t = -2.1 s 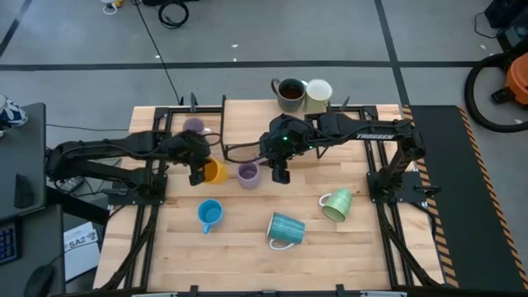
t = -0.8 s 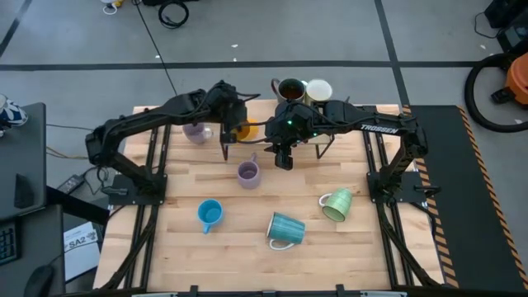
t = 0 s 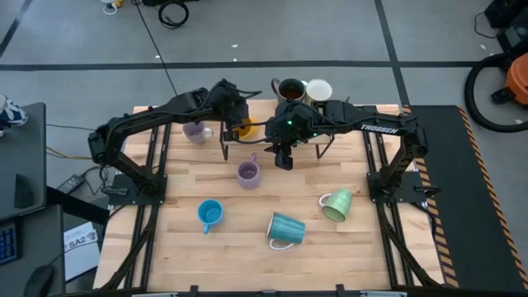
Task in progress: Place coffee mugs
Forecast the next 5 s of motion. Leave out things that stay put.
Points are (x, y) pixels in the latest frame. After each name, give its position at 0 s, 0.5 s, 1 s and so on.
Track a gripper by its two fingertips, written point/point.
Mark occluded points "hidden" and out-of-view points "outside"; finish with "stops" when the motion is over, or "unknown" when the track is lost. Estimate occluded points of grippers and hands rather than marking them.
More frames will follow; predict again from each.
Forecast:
yellow mug: (245, 129) (248, 129) (252, 124) (254, 120) (254, 120) (254, 120) (254, 120) (255, 120) (256, 119) (257, 107) (260, 97)
robot's left gripper: (245, 114)/(246, 117) (247, 111)/(247, 118) (250, 105)/(251, 114) (249, 104)/(250, 114) (235, 120)/(237, 130) (214, 154)/(215, 163) (223, 174)/(223, 184) (227, 178)/(228, 187) stops
robot's right gripper: (265, 151)/(266, 143) (265, 151)/(266, 143) (265, 151)/(266, 143) (265, 151)/(266, 143) (265, 150)/(265, 142) (258, 135)/(257, 126) (259, 124)/(259, 116) (258, 129)/(257, 121) (258, 129)/(257, 122) (257, 118)/(257, 117) (263, 109)/(263, 107)

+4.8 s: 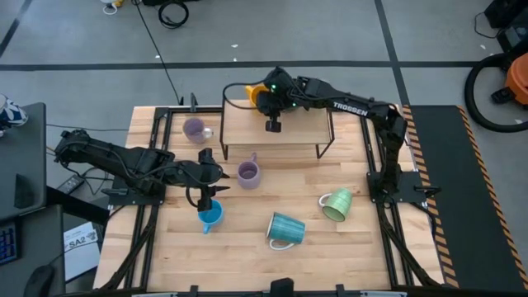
robot's left gripper: (230, 177)/(230, 187) (230, 177)/(230, 187) (230, 177)/(230, 187) (230, 177)/(230, 187) (230, 177)/(230, 187) (230, 177)/(230, 187) (230, 177)/(230, 186) (227, 160)/(228, 169) (206, 130)/(209, 137) (194, 131)/(196, 138) (195, 133)/(197, 140)
robot's right gripper: (260, 110)/(260, 108) (263, 108)/(263, 107) (263, 108)/(263, 106) (264, 108)/(264, 103) (264, 109)/(264, 102) (260, 106)/(261, 100) (264, 111)/(264, 104) (276, 143)/(275, 136) (274, 169)/(272, 161) (274, 175)/(272, 168) (272, 175)/(270, 167)

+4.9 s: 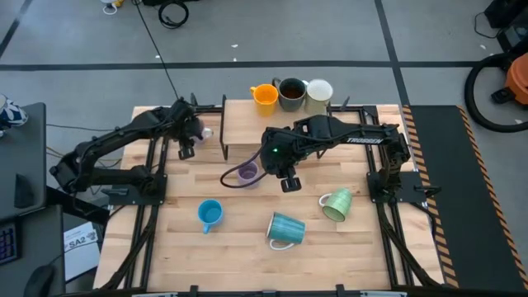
robot's left gripper: (194, 134)/(196, 141) (194, 130)/(197, 137) (195, 130)/(197, 137) (196, 135)/(198, 139) (199, 139)/(200, 139) (203, 139)/(206, 140) (203, 137)/(207, 138) (204, 134)/(211, 135) (202, 122)/(207, 127) (187, 135)/(187, 143) (191, 137)/(189, 145)

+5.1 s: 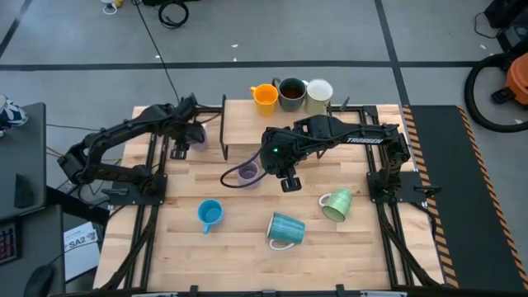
purple mug with white handle: (196, 138) (193, 136) (192, 136) (191, 135) (191, 131) (191, 119) (211, 97) (227, 90) (232, 92) (235, 93) (237, 97)
robot's left gripper: (191, 137)/(190, 146) (187, 140)/(186, 148) (186, 143)/(186, 144) (189, 146)/(190, 147) (189, 145)/(190, 146) (190, 124)/(191, 125) (208, 105)/(209, 106) (229, 111)/(229, 111) (235, 110)/(236, 111) stops
robot's right gripper: (272, 175)/(270, 167) (272, 175)/(270, 167) (275, 176)/(273, 168) (282, 177)/(279, 169) (286, 171)/(284, 163) (291, 161)/(290, 154) (296, 150)/(295, 142) stops

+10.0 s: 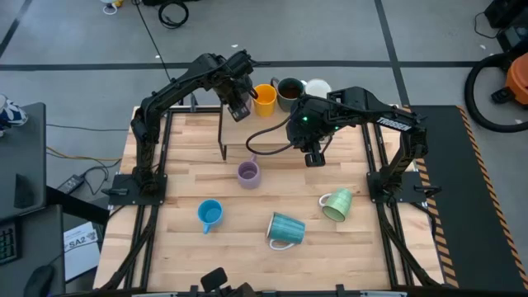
robot's left gripper: (236, 105)/(240, 110) (236, 103)/(240, 108) (233, 99)/(236, 105) (223, 125)/(225, 133) (203, 180)/(206, 186) (201, 228)/(205, 232) (203, 239)/(209, 243) (199, 235)/(205, 239) (201, 233)/(207, 237) (201, 233)/(209, 237) (203, 226)/(212, 230)
robot's right gripper: (294, 149)/(293, 141) (294, 149)/(293, 141) (294, 153)/(292, 145) (291, 162)/(289, 154) (292, 174)/(290, 166) (287, 173)/(285, 164) stops

